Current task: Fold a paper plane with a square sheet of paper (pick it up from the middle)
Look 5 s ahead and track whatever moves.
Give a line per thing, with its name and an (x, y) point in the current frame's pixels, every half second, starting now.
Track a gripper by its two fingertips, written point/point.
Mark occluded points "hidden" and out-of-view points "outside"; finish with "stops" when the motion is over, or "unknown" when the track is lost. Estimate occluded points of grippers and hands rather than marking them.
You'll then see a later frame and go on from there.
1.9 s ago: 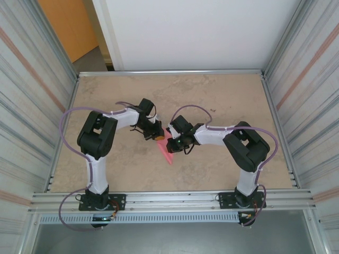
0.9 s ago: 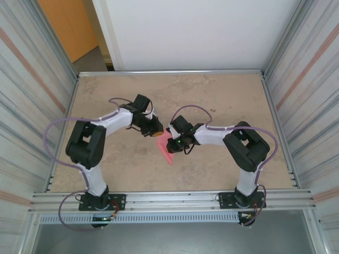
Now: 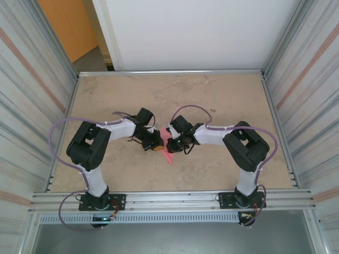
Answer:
robot's right gripper: (169, 150)/(169, 150) (169, 150)/(169, 150) (168, 149)/(170, 149) (169, 144)/(171, 144) (164, 153)/(164, 153) (165, 156)/(165, 155) (165, 157)/(165, 157) (167, 160)/(167, 160) stops

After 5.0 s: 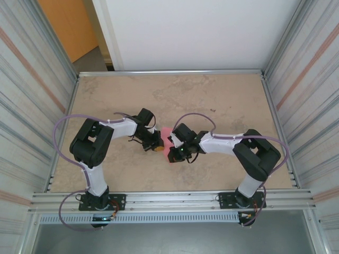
pink folded paper: (168, 142) (168, 142) (168, 141) (169, 141) (169, 141) (169, 141) (167, 135) (164, 130) (167, 133) stops
robot's left gripper: (163, 149)/(164, 148) (164, 148)/(165, 147) (164, 147)/(165, 147) (164, 147)/(165, 147) (164, 148)/(165, 147) (165, 147)/(166, 147) (157, 134)/(158, 133) (160, 137)/(161, 137) (163, 140)/(164, 139) (164, 137)/(166, 136) (166, 140)/(167, 139)
robot's right gripper: (169, 160)/(169, 160) (170, 164)/(170, 164) (170, 161)/(170, 161) (168, 159)/(168, 159) (169, 162)/(169, 162) (169, 162)/(169, 162) (169, 161)/(170, 161) (167, 143)/(168, 143) (167, 145)/(168, 145) stops

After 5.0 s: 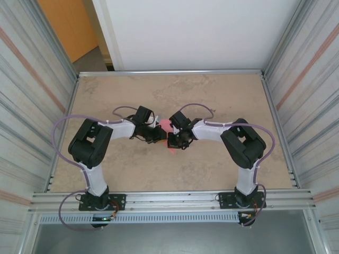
robot's left gripper: (166, 140)/(167, 139) (163, 139)/(165, 139) (152, 130)/(153, 130) (154, 136)/(159, 133) (159, 139)/(163, 136) (160, 139)/(164, 136) (162, 137)/(166, 134) (164, 138)/(166, 136) (165, 137)/(165, 136) stops
robot's right gripper: (170, 146)/(170, 146) (170, 147)/(171, 147) (173, 146)/(174, 146) (168, 136)/(173, 137) (172, 139)/(176, 141) (172, 139)/(176, 140) (172, 139)/(176, 140) (171, 139)/(176, 140) (174, 132)/(183, 132) (169, 143)/(177, 139) (170, 142)/(175, 139)

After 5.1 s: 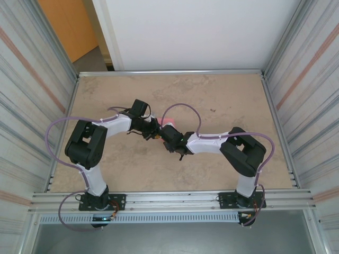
robot's left gripper: (164, 135)/(165, 134) (157, 132)/(160, 130) (148, 132)/(152, 128) (153, 137)/(157, 134) (158, 141)/(162, 137) (162, 137)/(167, 134) (162, 139)/(168, 135) stops
robot's right gripper: (170, 142)/(175, 139) (172, 142)/(172, 141) (169, 144)/(169, 143) (169, 144)/(169, 144) (169, 143)/(169, 143) (169, 143)/(170, 143) (170, 144)/(170, 144) stops

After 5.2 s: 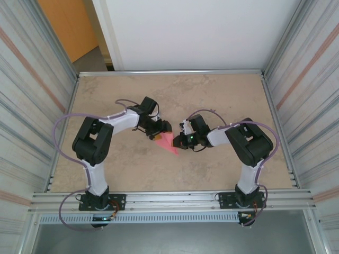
robot's left gripper: (162, 137)/(171, 133) (168, 130)/(171, 128) (169, 133)/(171, 132) stops
robot's right gripper: (172, 145)/(172, 145) (172, 145)/(172, 145) (172, 145)/(173, 145) (172, 145)/(175, 146) (174, 146)/(176, 147) (175, 147)/(176, 147) (174, 146)/(177, 147) stops

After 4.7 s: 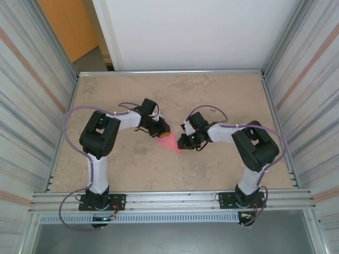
robot's right gripper: (178, 147)/(179, 147) (178, 147)/(179, 147) (178, 147)/(179, 147) (176, 147)/(180, 147) (169, 138)/(171, 138) (169, 142)/(170, 142) (171, 145)/(172, 145) (174, 148)/(174, 148) (180, 154)/(181, 154) (177, 145)/(183, 145) (175, 147)/(181, 147)

